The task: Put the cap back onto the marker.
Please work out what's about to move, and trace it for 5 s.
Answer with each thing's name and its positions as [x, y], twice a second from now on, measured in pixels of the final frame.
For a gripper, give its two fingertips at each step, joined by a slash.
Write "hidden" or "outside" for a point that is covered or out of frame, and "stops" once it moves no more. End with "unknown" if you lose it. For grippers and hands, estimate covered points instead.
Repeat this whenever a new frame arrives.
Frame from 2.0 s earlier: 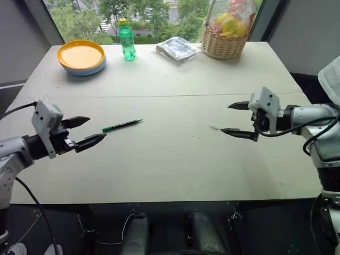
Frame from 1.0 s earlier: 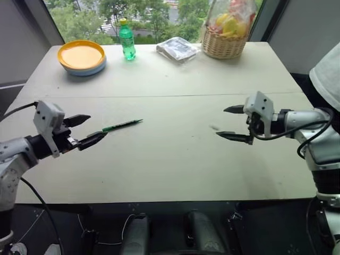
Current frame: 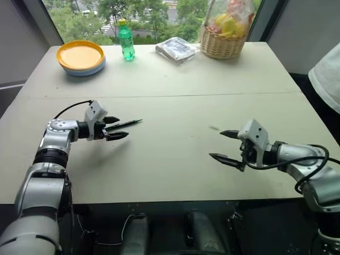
green and black marker: [122, 125] [122, 125] [122, 125] [124, 127] [125, 127] [126, 130] [125, 135] [125, 139] [124, 138] [126, 139] [135, 139]
translucent marker cap: [214, 127] [214, 127] [214, 127] [214, 127] [214, 127] [214, 127] [214, 127] [214, 127] [214, 125] [209, 129] [189, 133]
left gripper: [120, 120]/[129, 134] [121, 121]/[129, 135] [121, 124]/[127, 134] [123, 127]/[125, 131] [124, 127]/[126, 130] [125, 130]/[127, 133] [125, 135]/[126, 138] [125, 139]/[126, 142] [124, 138]/[125, 141] [126, 139]/[127, 142] [134, 138]/[135, 141]
right gripper: [219, 133]/[209, 154] [223, 134]/[211, 155] [224, 130]/[211, 151] [222, 130]/[209, 150] [220, 130]/[206, 149] [217, 126]/[205, 144] [217, 121]/[206, 136] [217, 117]/[207, 130] [214, 123]/[211, 126] [208, 127]/[206, 131] [189, 131]/[189, 135]

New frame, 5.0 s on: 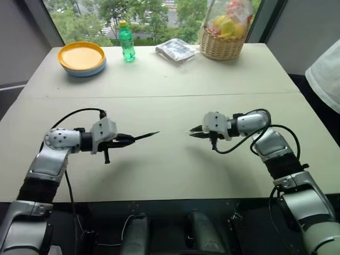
green and black marker: [135, 139] [138, 138] [141, 138] [142, 138] stops
translucent marker cap: [189, 133] [178, 133] [174, 132] [173, 132] [172, 135] [171, 135] [176, 133] [174, 134] [174, 136] [171, 136] [169, 137]
left gripper: [134, 138]/[135, 141] [138, 137]/[138, 140] [141, 137]/[142, 140] [142, 137]/[142, 140] stops
right gripper: [189, 131]/[189, 135] [179, 131]/[179, 135] [175, 130]/[175, 134] [173, 130]/[173, 134] [172, 133]/[173, 138] [171, 133]/[172, 138] [176, 131]/[177, 135] [175, 132]/[175, 137] [175, 133]/[175, 138] [172, 134]/[172, 139] [170, 134]/[170, 139]

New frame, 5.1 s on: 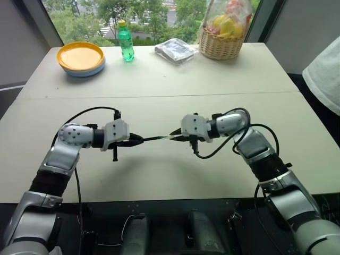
green and black marker: [143, 140] [143, 141] [143, 142] [142, 142] [141, 143] [139, 143] [133, 146] [114, 146] [93, 141] [88, 144] [89, 146]
translucent marker cap: [168, 137] [166, 139] [164, 140] [163, 140] [163, 141] [161, 139] [154, 140] [130, 132] [100, 123] [93, 127] [95, 130]
left gripper: [144, 139]/[144, 142] [144, 140]/[144, 143] [143, 140]/[143, 144] [143, 141]/[143, 144] [142, 141]/[142, 145] [140, 141]/[140, 145] [134, 145]/[134, 149] [114, 146]/[116, 148] [93, 142]/[96, 143] [83, 143]/[94, 144] [78, 143]/[101, 142]
right gripper: [169, 134]/[169, 139] [167, 136]/[167, 141] [165, 137]/[165, 142] [164, 138]/[164, 142] [163, 138]/[164, 143] [163, 136]/[163, 143] [163, 133]/[166, 154] [170, 133]/[172, 156] [173, 137]/[173, 159] [174, 135]/[173, 158] [174, 133]/[173, 157]

